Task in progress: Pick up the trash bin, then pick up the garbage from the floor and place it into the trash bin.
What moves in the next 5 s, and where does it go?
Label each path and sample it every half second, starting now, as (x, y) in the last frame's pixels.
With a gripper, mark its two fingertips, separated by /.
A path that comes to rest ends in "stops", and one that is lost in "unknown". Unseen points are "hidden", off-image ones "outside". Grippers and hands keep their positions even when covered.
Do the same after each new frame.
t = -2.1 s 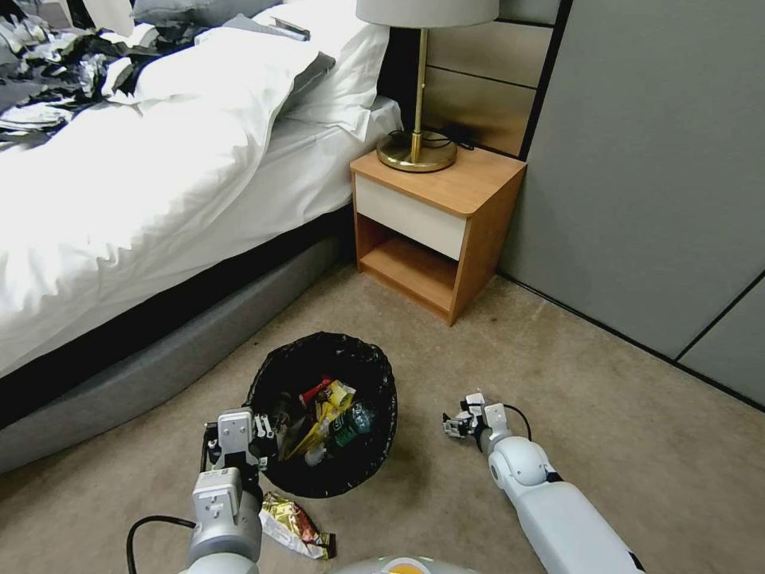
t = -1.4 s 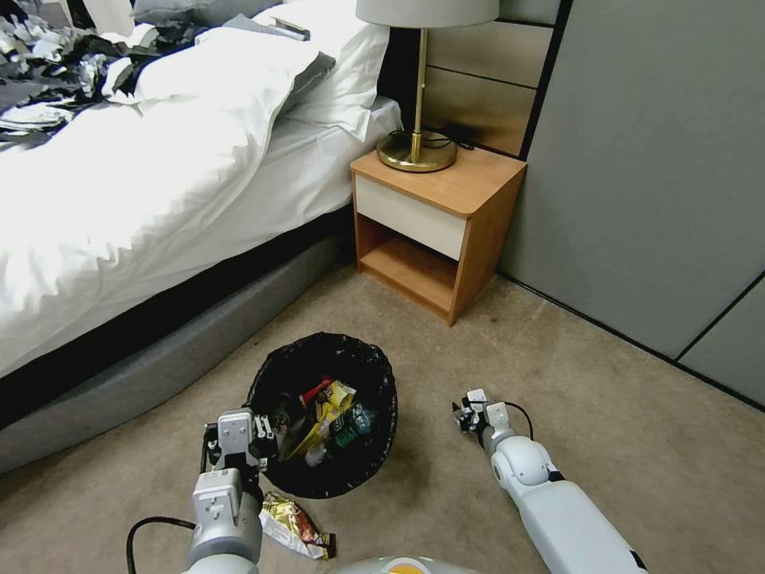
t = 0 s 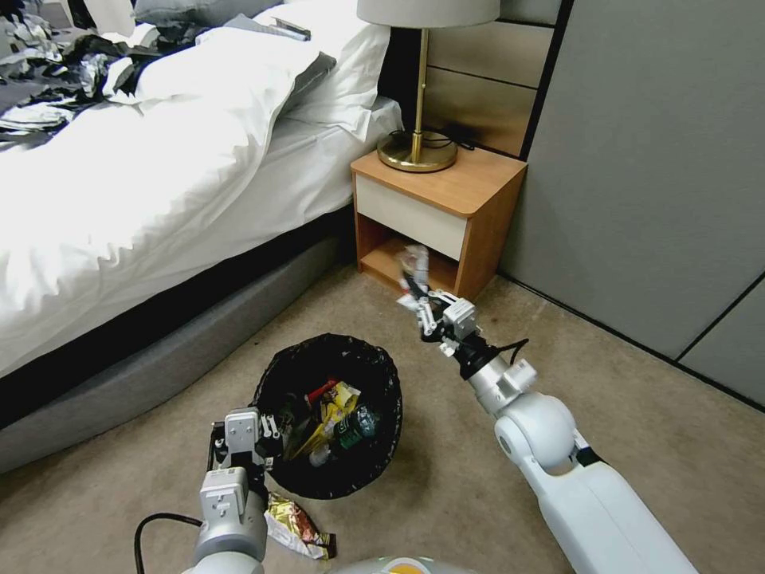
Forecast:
small silver and white wrapper: (414, 277) (335, 374) (317, 393) (317, 402) (324, 435) (321, 440) (318, 439) stops
long gold and red snack wrapper: (290, 525) (290, 525) (290, 525) (290, 525) (290, 525) (290, 525) (290, 525) (292, 524) (303, 519) (336, 508) (385, 498)
robot's right gripper: (409, 275)/(408, 275) (317, 388)/(317, 388) (310, 399)/(308, 401) (324, 376)/(301, 407) (338, 366)/(299, 422) (351, 340)/(306, 395) (443, 289)/(379, 318) (512, 308)/(445, 318) stops

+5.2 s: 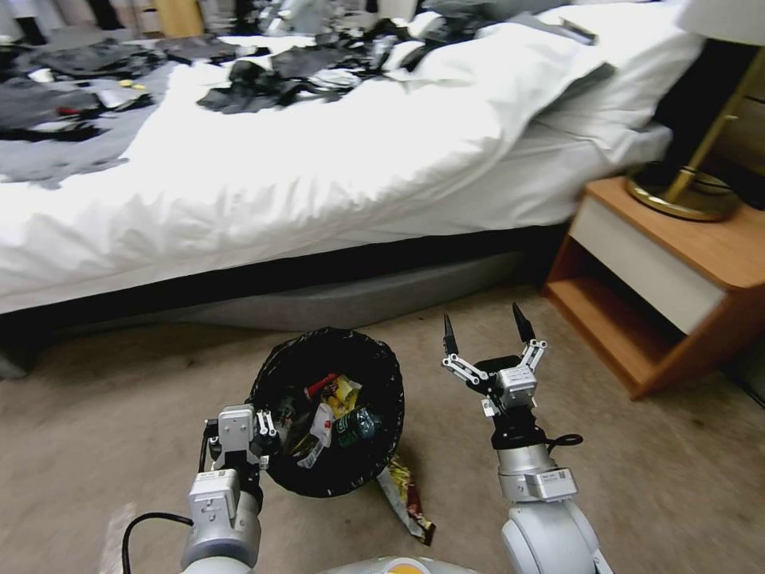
trash bin with black liner: (326, 413) (326, 411) (324, 409) (321, 408) (319, 405) (318, 398) (317, 392) (315, 387) (317, 388) stops
small silver and white wrapper: (318, 433) (317, 432) (315, 431) (312, 430) (310, 427) (310, 420) (310, 415) (308, 409) (310, 410) (310, 414) (309, 416)
long gold and red snack wrapper: (402, 495) (448, 506) (463, 511) stops
robot's left gripper: (258, 389)/(258, 389) (257, 388)/(258, 388) (256, 389)/(257, 389) (249, 387)/(250, 387) (249, 386)/(249, 386) (249, 378)/(250, 378) (247, 372)/(248, 372) (245, 367)/(246, 367) (250, 368)/(250, 368) (249, 372)/(250, 372) (248, 376)/(248, 376)
robot's right gripper: (512, 306)/(447, 318) (515, 305)/(449, 317) (513, 302)/(448, 315) (515, 292)/(451, 306) (518, 291)/(455, 303) (526, 300)/(467, 308) (530, 306)/(472, 313) (505, 353)/(456, 363) (499, 412)/(456, 429) (487, 462)/(447, 486) (477, 480)/(439, 505)

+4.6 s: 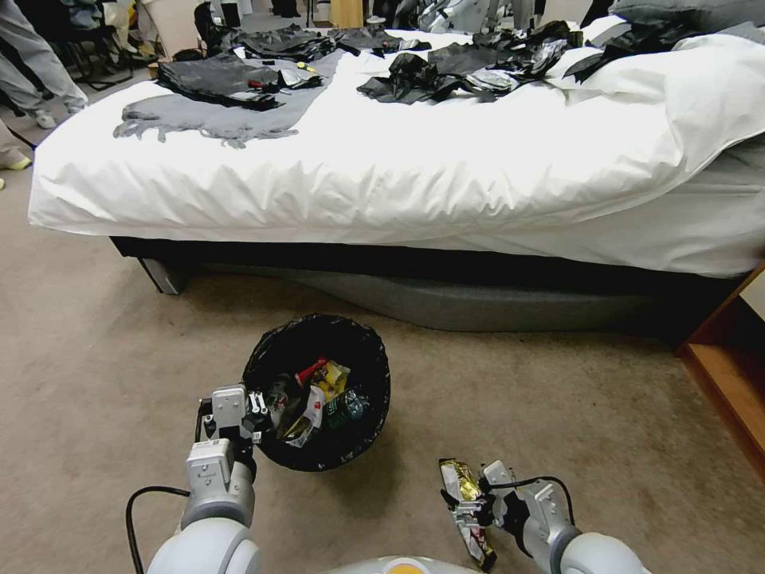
long gold and red snack wrapper: (467, 513) (467, 513) (468, 513) (469, 513) (471, 505) (472, 497) (473, 495) (471, 494) (457, 421) (430, 367) (387, 368)
robot's right gripper: (483, 466)/(443, 492) (478, 484)/(439, 508) (476, 488)/(438, 511) (478, 493)/(441, 516) (484, 494)/(447, 516) (483, 489)/(453, 507) (475, 489)/(463, 497) (468, 492)/(468, 492) (466, 464)/(466, 464) (409, 327)/(409, 327) (361, 354)/(360, 354)

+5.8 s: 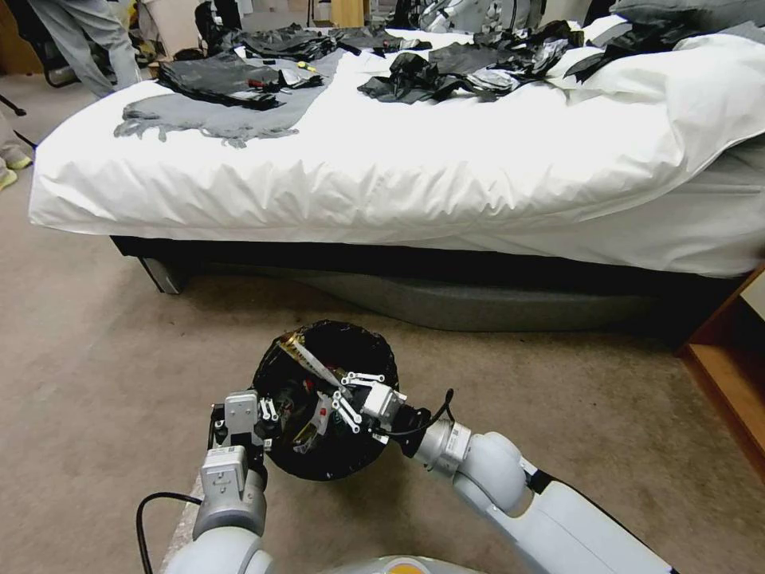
long gold and red snack wrapper: (319, 368) (311, 392) (306, 407) (308, 407) (310, 407) (309, 410) (307, 414) (302, 413) stops
robot's right gripper: (309, 370)/(307, 372) (322, 374)/(302, 410) (344, 362)/(309, 427) (418, 261)/(356, 302) (506, 319)/(445, 327) (512, 325)/(451, 330) (523, 310)/(461, 315) stops

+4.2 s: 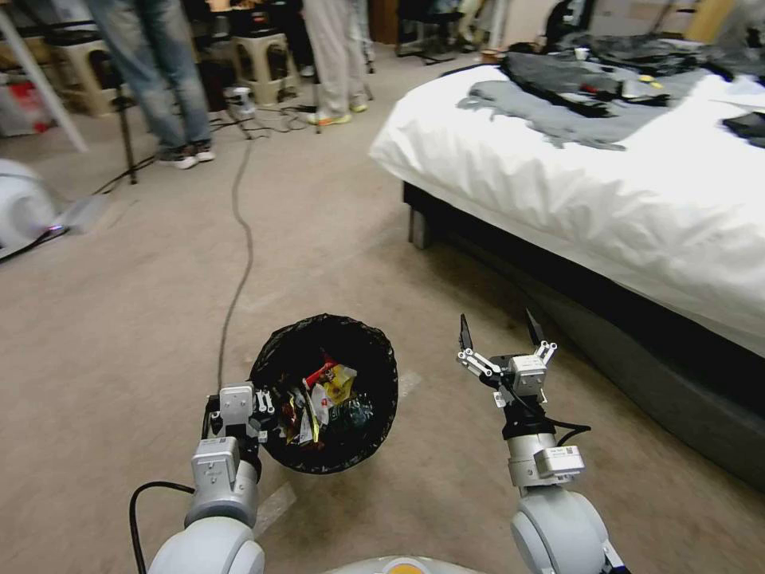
trash bin with black liner: (324, 393) (323, 393) (323, 390) (322, 389) (324, 392) (335, 402) (357, 413) (363, 414) (358, 411) (355, 406) (348, 407)
small silver and white wrapper: (319, 409) (318, 408) (318, 406) (318, 404) (321, 407) (332, 417) (359, 432) (369, 438) (365, 432) (356, 423) (353, 424)
long gold and red snack wrapper: (301, 413) (300, 412) (300, 410) (299, 407) (302, 408) (310, 417) (334, 435) (344, 443) (343, 438) (334, 423) (334, 425)
robot's left gripper: (257, 371)/(257, 371) (256, 370)/(256, 370) (255, 368)/(255, 368) (254, 367)/(254, 366) (255, 368)/(255, 368) (261, 372)/(262, 372) (294, 398)/(295, 398) (302, 395)/(303, 395) (301, 395)/(301, 395) (299, 387)/(307, 385) (284, 379)/(317, 370)
robot's right gripper: (525, 312)/(464, 318) (526, 308)/(464, 314) (528, 305)/(466, 312) (520, 314)/(459, 322) (518, 315)/(457, 325) (521, 314)/(459, 325) (527, 317)/(464, 328) (524, 323)/(461, 335) (519, 326)/(457, 340) (515, 329)/(454, 344) (509, 334)/(448, 351)

